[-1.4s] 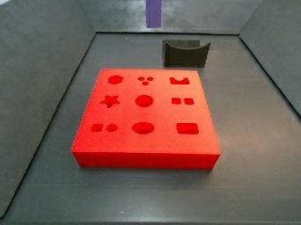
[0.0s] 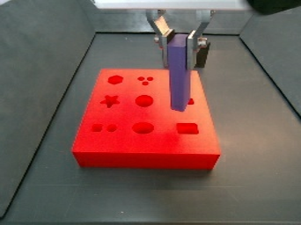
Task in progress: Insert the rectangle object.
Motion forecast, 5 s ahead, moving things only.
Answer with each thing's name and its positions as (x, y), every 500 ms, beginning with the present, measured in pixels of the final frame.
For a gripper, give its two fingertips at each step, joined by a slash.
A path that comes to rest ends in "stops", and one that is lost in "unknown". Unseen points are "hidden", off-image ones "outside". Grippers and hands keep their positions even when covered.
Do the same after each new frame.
purple rectangular peg: (179, 73) (170, 80) (160, 87) (155, 94) (171, 99) (191, 98) (196, 100) (193, 102) (195, 104) (194, 105) (192, 106)
robot gripper: (166, 67)/(190, 70) (160, 74)/(179, 79) (153, 80)/(167, 88) (151, 87)/(161, 96) (168, 91)/(175, 101) (191, 90)/(196, 100) (197, 91)/(201, 102) (194, 93)/(197, 105) (197, 96)/(200, 107) (195, 96)/(198, 108) (193, 97)/(196, 109)

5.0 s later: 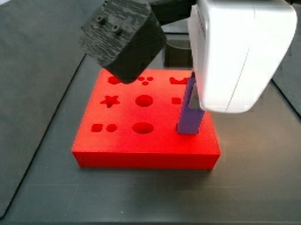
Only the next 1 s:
purple rectangular peg: (192, 106) (191, 118) (191, 125)
robot gripper: (193, 97)/(196, 109) (192, 111)/(195, 122) (191, 119)/(194, 130)

